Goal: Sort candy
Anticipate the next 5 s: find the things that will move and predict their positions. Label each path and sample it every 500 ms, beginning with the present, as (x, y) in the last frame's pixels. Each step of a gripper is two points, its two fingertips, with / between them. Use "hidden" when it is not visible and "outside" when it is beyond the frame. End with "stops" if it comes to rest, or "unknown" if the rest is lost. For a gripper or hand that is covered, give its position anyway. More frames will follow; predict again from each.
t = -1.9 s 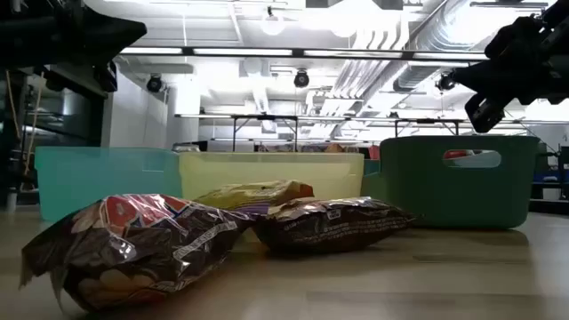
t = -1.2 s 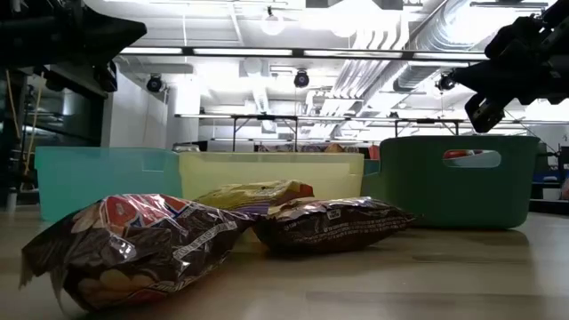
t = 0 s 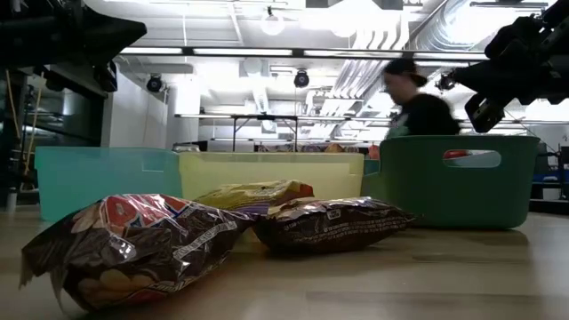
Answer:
robot's right gripper: (454, 79)/(454, 79) (454, 79)/(454, 79) (454, 79)/(454, 79) (454, 79)/(454, 79) (454, 79)/(454, 79) (454, 79)/(454, 79) (454, 79)/(454, 79) (454, 79)/(454, 79) (448, 18)/(448, 18) (387, 73)/(389, 77) (363, 169)/(375, 170)

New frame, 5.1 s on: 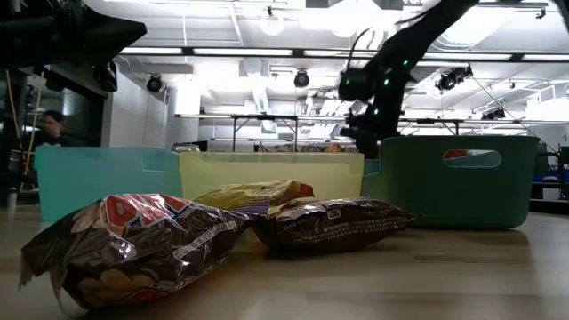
brown candy bag with white print: (331, 225) (331, 225) (331, 225) (331, 225) (331, 225) (331, 225) (331, 225) (331, 225) (340, 226) (350, 227) (355, 228)
yellow candy packet: (255, 196) (255, 196) (255, 196) (255, 196) (255, 196) (255, 196) (255, 196) (255, 196) (247, 200) (240, 101) (240, 43)
robot's right gripper: (366, 179)/(378, 179) (373, 204)/(386, 201) (361, 184)/(361, 184) (345, 93)/(345, 93) (317, 50)/(317, 51) (290, 110)/(289, 118) outside/(267, 26) (247, 105)/(245, 118) (269, 214)/(267, 202) (263, 132)/(263, 132) (251, 52)/(251, 52)

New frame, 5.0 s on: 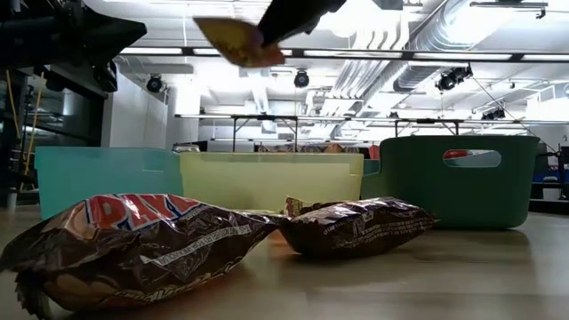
yellow candy packet: (240, 43) (268, 123) hidden hidden hidden hidden hidden hidden hidden hidden hidden
yellow candy packet: hidden hidden hidden hidden hidden hidden hidden hidden (279, 183) (265, 196) (265, 196)
robot's left gripper: (145, 29)/(145, 29) (145, 29)/(145, 29) (146, 29)/(145, 29) (146, 33)/(146, 33) (146, 33)/(146, 33) (146, 33)/(146, 33) (146, 33)/(146, 33) (146, 33)/(146, 33) (146, 33)/(146, 33) (146, 34)/(146, 33) (149, 17)/(149, 16)
robot's right gripper: (251, 52)/(251, 52) (277, 124)/(279, 126) (340, 66)/(330, 89) outside outside outside outside (328, 47)/(328, 47) (285, 114)/(291, 122) (284, 0)/(294, 38) outside/(337, 3)

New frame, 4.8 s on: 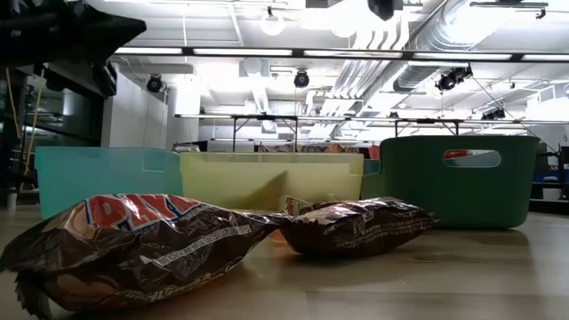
yellow candy packet: hidden hidden hidden hidden hidden (177, 79) (253, 92) (309, 158) (319, 172) stops
robot's left gripper: (145, 24)/(145, 24) (163, 64)/(169, 54) (112, 158)/(131, 159) (117, 190)/(135, 194) (133, 184)/(135, 185) (179, 75)/(179, 75) (268, 83)/(268, 81) (275, 105)/(283, 84) (223, 54)/(234, 37) (209, 34)/(219, 16) (207, 37)/(217, 19)
robot's right gripper: outside (328, 4)/(340, 25) (330, 31)/(339, 47) (331, 33)/(340, 50) (325, 17)/(334, 39) outside/(322, 7) outside outside (347, 8)/(357, 28) (378, 128)/(392, 127) (396, 184)/(410, 181)

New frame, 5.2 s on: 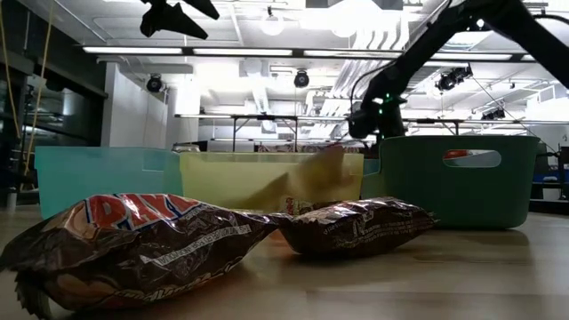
yellow candy packet: hidden hidden hidden (309, 56) (288, 88) (244, 140) (224, 162) stops
robot's left gripper: (207, 37)/(217, 19) (207, 37)/(217, 19) (202, 30)/(212, 12) (201, 29)/(211, 12) (205, 23)/(215, 4) (205, 23)/(215, 5) (186, 63)/(199, 54) (133, 142)/(142, 143) (133, 173)/(137, 179) (143, 189)/(144, 193) (146, 174)/(147, 175)
robot's right gripper: (398, 195)/(411, 191) (407, 206)/(415, 203) (384, 164)/(384, 164) (307, 53)/(307, 53) (278, 78)/(279, 81) (312, 39)/(313, 62) (360, 17)/(365, 33) (360, 16)/(367, 32) (359, 20)/(366, 35) stops

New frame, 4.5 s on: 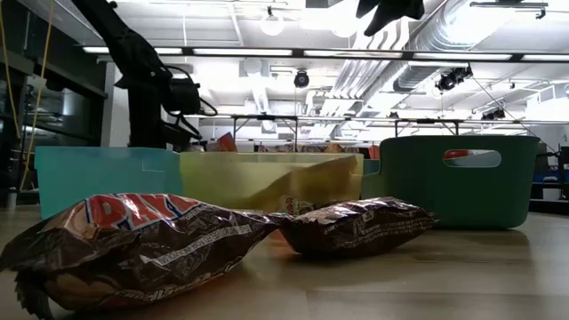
yellow candy packet: hidden hidden hidden hidden hidden hidden (156, 148) (191, 105) (252, 48) (282, 126) (291, 151)
robot's left gripper: (143, 189)/(144, 193) (146, 174)/(147, 175) (140, 167)/(141, 169) (136, 178)/(138, 185) (140, 185)/(141, 194) (138, 189)/(138, 193) (136, 171)/(136, 171) (183, 92)/(183, 92) (243, 34)/(243, 34) (282, 77)/(282, 75) (257, 46)/(263, 26)
robot's right gripper: (358, 20)/(367, 35) (358, 20)/(367, 35) (358, 20)/(367, 35) (357, 20)/(368, 36) (355, 21)/(367, 36) (355, 21)/(367, 36) (356, 21)/(366, 36) (345, 9)/(352, 24) outside outside outside

